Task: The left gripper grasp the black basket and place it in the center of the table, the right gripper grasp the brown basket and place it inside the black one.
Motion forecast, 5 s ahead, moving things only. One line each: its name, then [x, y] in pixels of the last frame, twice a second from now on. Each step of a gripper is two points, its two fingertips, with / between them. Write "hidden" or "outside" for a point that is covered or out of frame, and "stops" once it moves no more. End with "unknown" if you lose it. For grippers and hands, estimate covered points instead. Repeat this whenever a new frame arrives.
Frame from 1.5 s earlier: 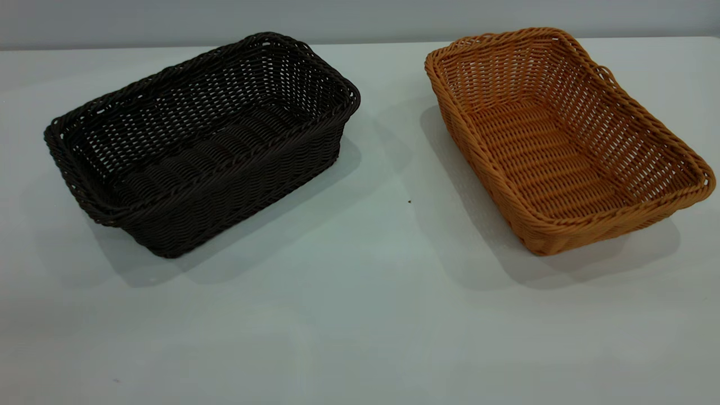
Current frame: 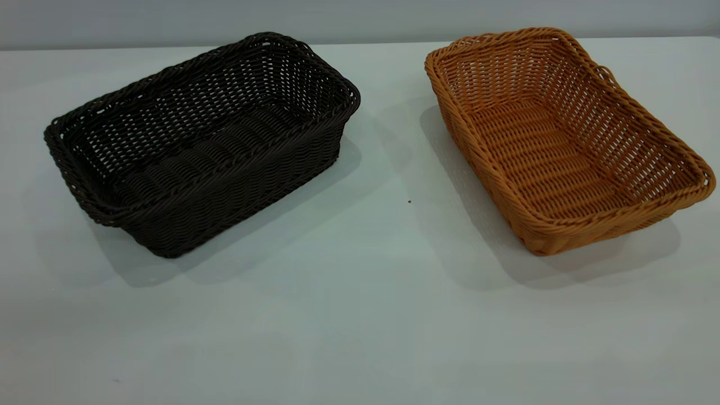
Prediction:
black wicker basket: [206, 144] [206, 144] [206, 144] [206, 144] [206, 144] [206, 144] [206, 144] [221, 136] [253, 160] [290, 188] [307, 200]
robot's left gripper: outside outside outside outside outside [109, 40]/[135, 58] [146, 92]/[169, 108] [180, 100]/[183, 103] [250, 111]/[249, 115] [303, 134]/[301, 138] [313, 135]/[311, 144]

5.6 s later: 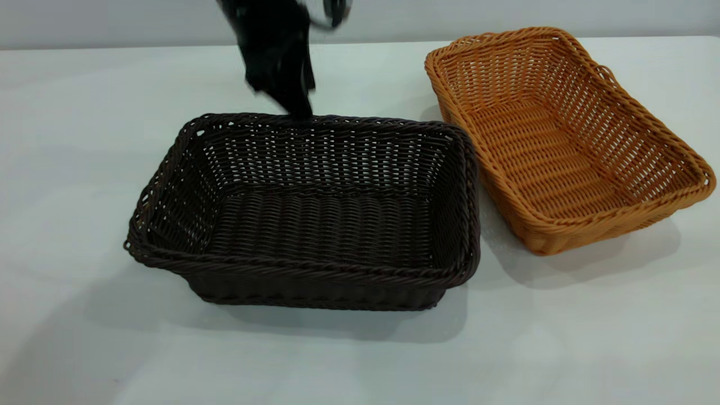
black wicker basket: [308, 210] [308, 210] [308, 210] [308, 210] [308, 210] [306, 211] [304, 213] [304, 217] [304, 225] stops
brown wicker basket: [564, 142] [564, 142] [564, 142] [564, 142] [564, 142] [544, 128] [507, 86] [466, 39] [431, 15] [373, 63] [308, 134]
robot's left gripper: [310, 96]/[307, 117] outside/[316, 11] outside/[274, 2] outside/[270, 0] outside/[270, 0] outside/[270, 0] outside/[270, 0] outside outside outside outside
robot's right gripper: outside outside [681, 100]/outside [623, 164]/[674, 207] [610, 204]/[646, 239] [634, 197]/[639, 202] [621, 101]/[625, 105] [585, 50]/[590, 54] outside [497, 19]/[504, 23] [459, 64]/[467, 67]

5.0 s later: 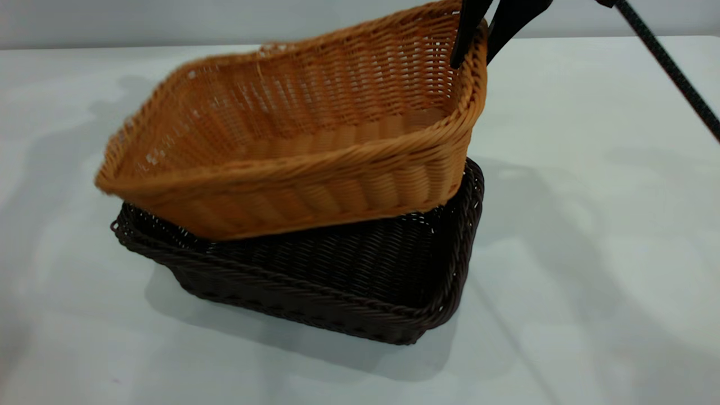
black wicker basket: [306, 230] [303, 215] [300, 200] [295, 186] [316, 180] [348, 186] [378, 198] stops
brown wicker basket: [308, 134] [302, 132] [298, 135] [292, 132] [319, 127] [354, 134] [386, 149] stops
robot's right gripper: [459, 64]/[467, 67] [452, 75]/[459, 78] [441, 83]/[448, 86] [430, 107]/[437, 110] [463, 103]/[470, 106] [535, 99]/[543, 97] [522, 110]/[540, 107] [506, 103]/[566, 92] outside outside outside

